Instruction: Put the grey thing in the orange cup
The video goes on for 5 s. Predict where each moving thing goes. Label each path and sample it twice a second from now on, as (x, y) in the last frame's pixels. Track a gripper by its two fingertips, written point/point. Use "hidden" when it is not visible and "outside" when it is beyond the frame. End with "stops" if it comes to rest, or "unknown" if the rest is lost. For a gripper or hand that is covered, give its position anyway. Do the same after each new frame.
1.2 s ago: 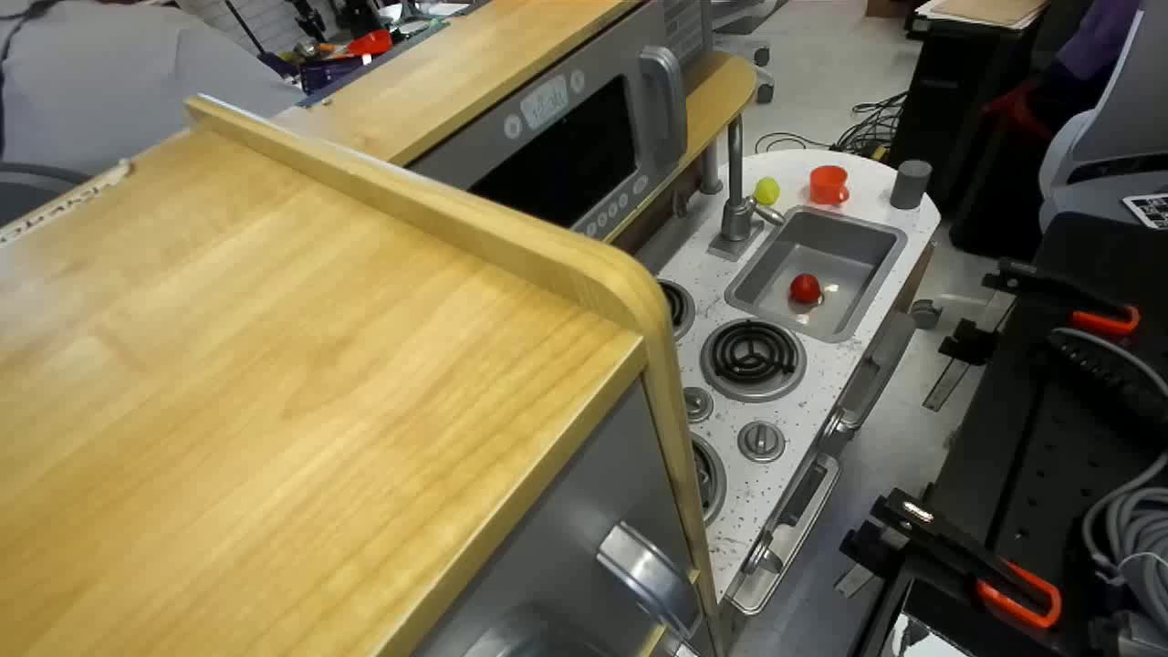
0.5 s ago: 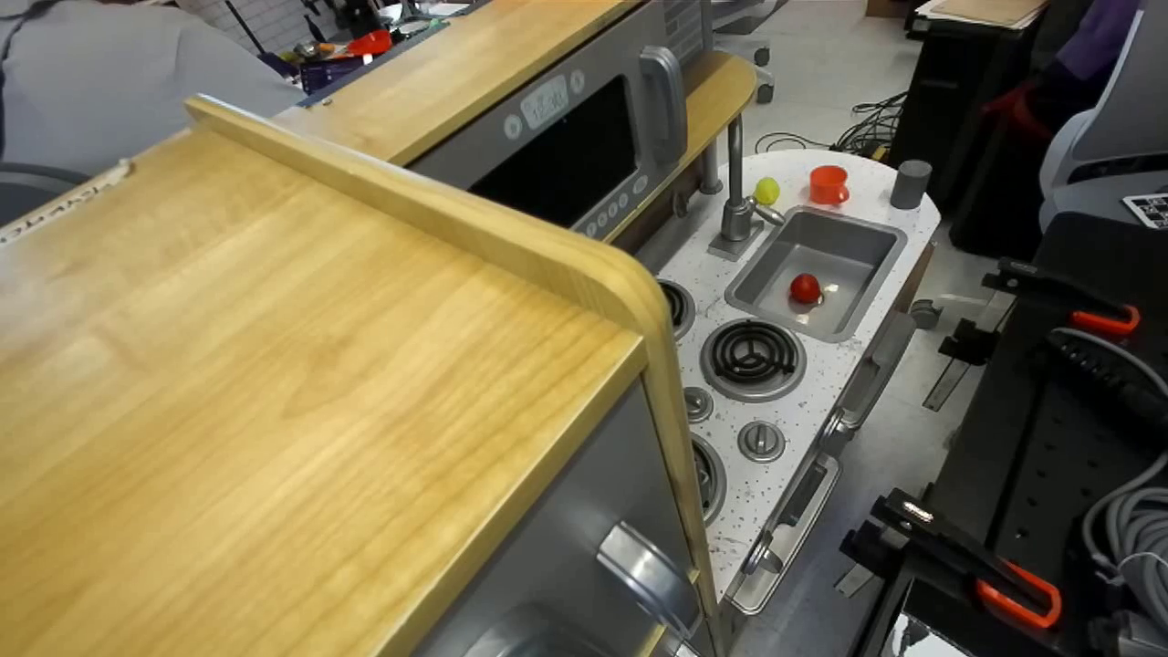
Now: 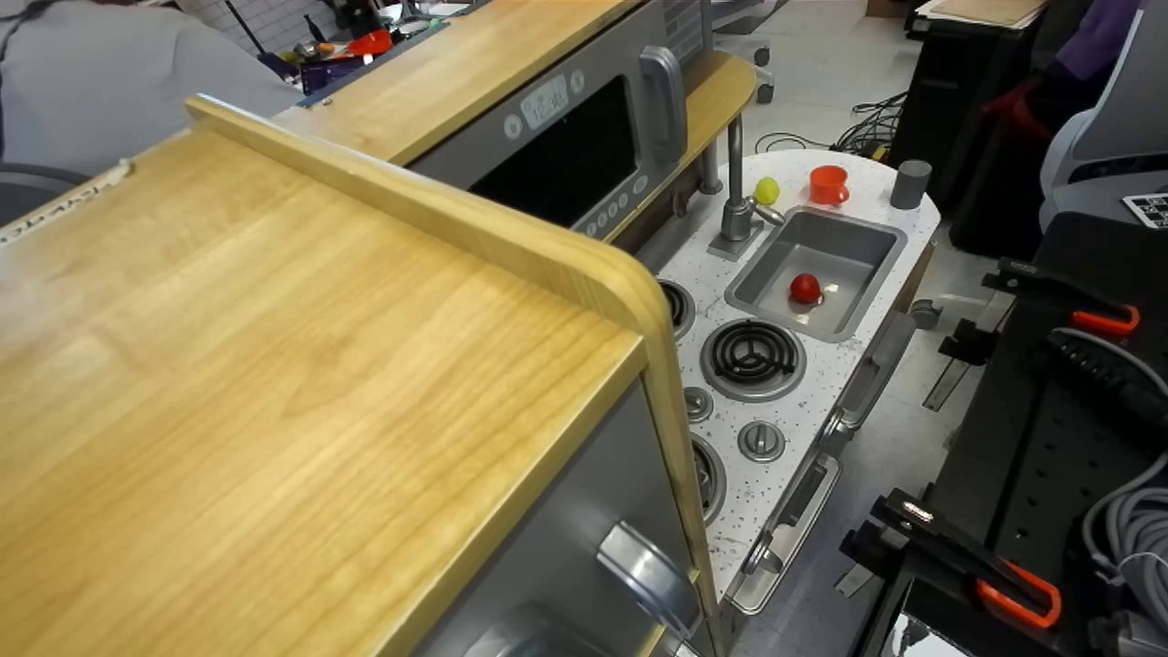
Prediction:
gripper: outside (1018, 35)/(931, 74) (1017, 73)/(938, 112) (1004, 80)/(933, 119) (995, 87)/(933, 126) (992, 108)/(938, 146) (957, 120)/(910, 156) (953, 127)/(910, 164) (947, 136)/(907, 173) (941, 148)/(903, 185) (929, 167)/(910, 187)

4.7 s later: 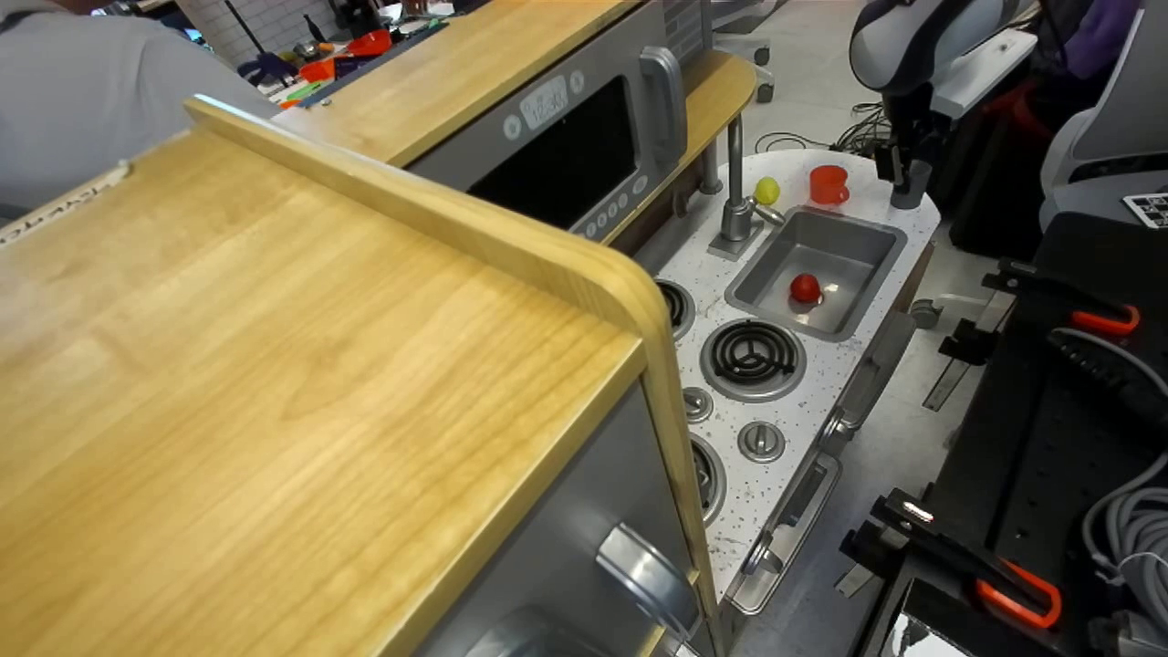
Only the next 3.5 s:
grey cup: (911, 184) (907, 167) (878, 147) (848, 141) (834, 150) (830, 169) stops
gripper: (935, 158)/(905, 189) (923, 160)/(907, 178) (879, 129)/(861, 144) (852, 127)/(834, 142) (846, 141)/(828, 156) (848, 152)/(824, 171) (848, 126)/(811, 155) (885, 91)/(843, 122)

